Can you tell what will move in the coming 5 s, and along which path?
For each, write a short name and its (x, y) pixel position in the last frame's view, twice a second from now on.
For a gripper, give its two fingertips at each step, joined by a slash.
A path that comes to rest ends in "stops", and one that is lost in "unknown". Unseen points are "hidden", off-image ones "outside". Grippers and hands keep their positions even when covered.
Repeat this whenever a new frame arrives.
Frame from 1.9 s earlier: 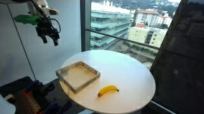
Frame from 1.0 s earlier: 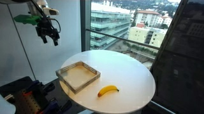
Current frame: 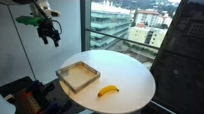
gripper: (57, 47)/(47, 45) (60, 48)/(51, 45) (65, 48)/(57, 45) (70, 49)/(62, 45) (74, 49)/(67, 45) (80, 50)/(73, 46) (84, 50)/(78, 46) (88, 51)/(83, 47) (93, 53)/(89, 49) (97, 56)/(93, 52) (99, 59)/(95, 54)

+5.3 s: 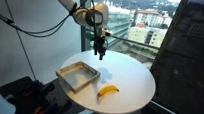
gripper: (100, 60)/(96, 55) (104, 63)/(99, 58) (107, 65)/(101, 60) (110, 68)/(104, 62) (111, 71)/(105, 65) (110, 75)/(105, 69) (111, 80)/(105, 73) (111, 84)/(106, 76) (110, 85)/(105, 78) (110, 87)/(105, 79) (110, 89)/(105, 81)

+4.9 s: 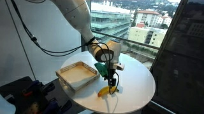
yellow banana: (108, 90) (108, 90) (108, 90) (108, 90) (108, 90) (108, 90) (108, 90) (108, 90) (108, 91) (108, 88) (109, 85)
gripper: (110, 88)/(105, 81) (110, 89)/(105, 82) (110, 89)/(105, 81) (109, 89)/(105, 82) (110, 90)/(105, 82) (110, 91)/(106, 84) (110, 92)/(106, 85) (109, 92)/(107, 88) (108, 92)/(107, 88) (109, 90)/(107, 87) (110, 86)/(108, 83)

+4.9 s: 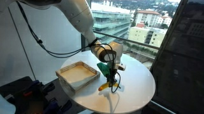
yellow banana: (109, 85) (111, 82) (112, 79) (112, 79) (112, 79) (111, 78) (111, 75) (111, 73) (110, 70) (109, 67) (109, 64)
gripper: (110, 87)/(108, 84) (112, 83)/(109, 80) (112, 80)/(110, 77) (112, 80)/(110, 77) (112, 80)/(110, 77) (113, 80)/(110, 77) (114, 77)/(111, 74) (113, 74)/(110, 71) (110, 72)/(108, 69) (110, 68)/(107, 66) (109, 65)/(107, 63)

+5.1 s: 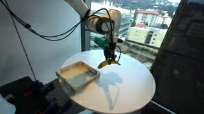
yellow banana: (109, 63) (107, 62) (105, 60) (101, 58) (97, 56) (94, 53) (92, 51) (89, 51) (86, 52) (84, 53) (83, 53)
gripper: (109, 65)/(107, 62) (108, 63)/(105, 61) (105, 61)/(102, 59) (101, 60)/(98, 58) (97, 57)/(94, 55) (95, 55)/(92, 53) (93, 53)/(89, 51) (90, 52)/(88, 50) (87, 53)/(85, 52) (85, 54)/(83, 53) (83, 55)/(82, 53)

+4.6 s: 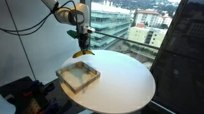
yellow banana: (83, 53) (83, 53) (82, 53) (80, 53) (79, 53) (79, 53) (78, 55) (77, 58) (76, 61) (76, 63) (75, 66)
gripper: (84, 55)/(82, 53) (83, 55)/(82, 53) (83, 55)/(82, 53) (83, 55)/(81, 54) (81, 54)/(79, 53) (80, 55)/(78, 53) (80, 55)/(77, 54) (78, 58)/(76, 57) (77, 62)/(75, 60) (77, 64)/(75, 62) (77, 66)/(74, 65)

